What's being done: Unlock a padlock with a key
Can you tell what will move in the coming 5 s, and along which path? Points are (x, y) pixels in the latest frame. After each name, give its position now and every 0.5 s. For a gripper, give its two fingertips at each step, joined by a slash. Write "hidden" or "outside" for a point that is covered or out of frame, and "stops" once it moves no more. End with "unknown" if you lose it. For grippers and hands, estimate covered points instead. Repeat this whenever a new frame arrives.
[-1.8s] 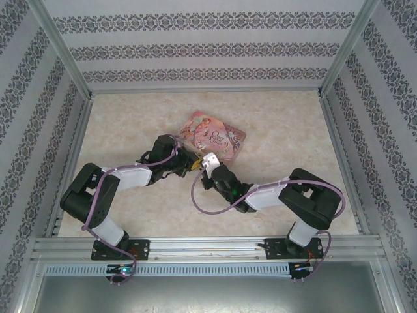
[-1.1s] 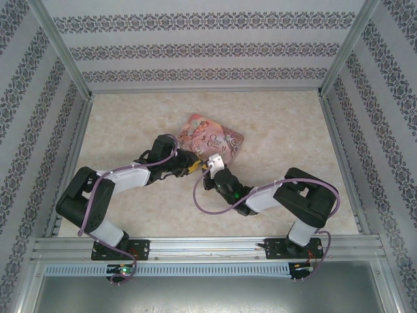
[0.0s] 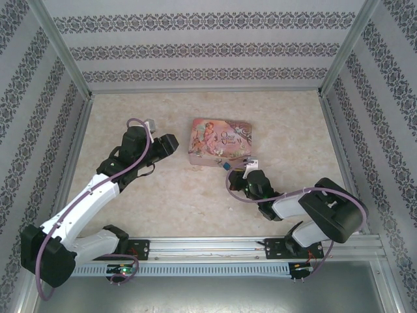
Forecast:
small blue padlock: (225, 166) (223, 168) (221, 169) (217, 168) (216, 168) (216, 168) (216, 166) stops
small silver key: (231, 170) (225, 174) (221, 174) (214, 173) (213, 172) (212, 171) (212, 171) stops
robot's left gripper: (168, 144)/(176, 139) (165, 143)/(175, 138) (165, 144)/(175, 139) (164, 146)/(176, 140) (171, 146)/(183, 140) (184, 146)/(194, 139) (190, 150)/(197, 144) (190, 152)/(197, 147) (188, 155)/(195, 150) (183, 153)/(191, 147) (183, 139)/(188, 134)
robot's right gripper: (231, 169)/(231, 169) (226, 174)/(226, 174) (223, 175)/(223, 175) (223, 171)/(229, 173) (225, 161)/(241, 164) (226, 164)/(241, 167) (223, 163)/(238, 166) (223, 155)/(237, 158) (220, 150)/(234, 152) (225, 151)/(239, 153) (224, 154)/(236, 155)

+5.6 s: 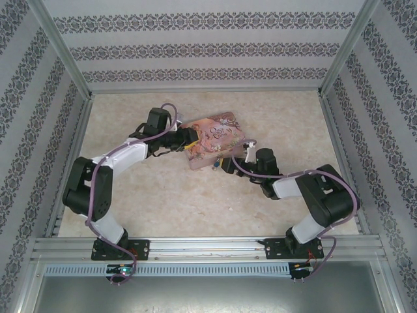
robot's left gripper: (196, 141)/(201, 138) (200, 145)/(204, 142) (200, 146)/(204, 142) (200, 146)/(204, 143) (200, 146)/(204, 143) (200, 147)/(204, 144) (200, 147)/(204, 144) (200, 147)/(204, 144) (200, 148)/(204, 144) (200, 149)/(204, 146) (200, 151)/(204, 148)
robot's right gripper: (221, 159)/(231, 160) (216, 158)/(224, 159) (213, 157)/(221, 157) (212, 158)/(218, 158) (212, 159)/(217, 159) (213, 161)/(215, 161) (212, 161)/(214, 161) (211, 160)/(213, 160) (215, 160)/(215, 160) (218, 162)/(218, 162) (218, 161)/(218, 161)

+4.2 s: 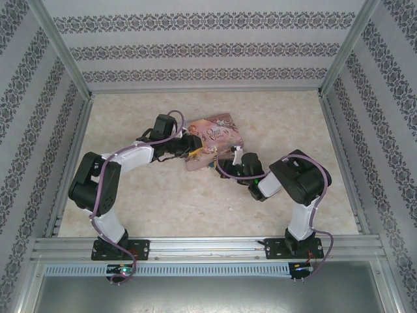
small blue padlock: (212, 164) (213, 165) (214, 165) (216, 163) (223, 155) (230, 155) (237, 160) (242, 180) (241, 190) (240, 201) (238, 203)
small silver key: (208, 168) (210, 169) (211, 169) (212, 167) (220, 160) (227, 159) (235, 165) (240, 187) (240, 197) (239, 207) (238, 210)
robot's left gripper: (200, 148)/(204, 145) (200, 150)/(204, 147) (200, 151)/(204, 148) (200, 151)/(204, 148) (199, 152)/(203, 149) (196, 151)/(202, 147) (175, 134)/(184, 130) (149, 132)/(166, 128) (138, 135)/(157, 131) stops
robot's right gripper: (216, 160)/(216, 160) (218, 162)/(218, 162) (218, 161)/(218, 161) (220, 158)/(220, 158) (227, 152)/(227, 152) (235, 151)/(235, 151) (243, 153)/(243, 153) (246, 176)/(246, 176) (244, 191)/(244, 191) (240, 197)/(240, 197) (238, 198)/(238, 198)

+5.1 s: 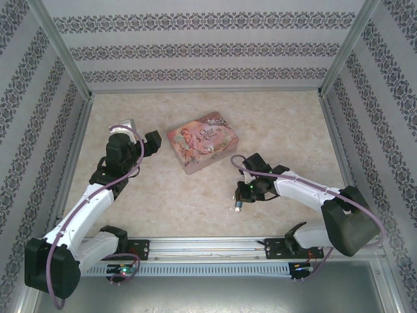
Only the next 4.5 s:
robot's left gripper: (136, 136)/(155, 131) (136, 136)/(155, 131) (121, 134)/(144, 128) (111, 136)/(136, 130) (109, 143)/(133, 138) (108, 147)/(132, 142) (108, 148)/(132, 143) (109, 148)/(133, 143) (114, 150)/(137, 146) (122, 150)/(143, 148)
robot's right gripper: (237, 198)/(238, 198) (236, 193)/(242, 193) (246, 172)/(255, 172) (271, 150)/(285, 153) (276, 146)/(300, 149) (276, 142)/(299, 145) (275, 141)/(299, 143) (272, 142)/(295, 143) (271, 137)/(294, 138) (271, 139)/(293, 139)

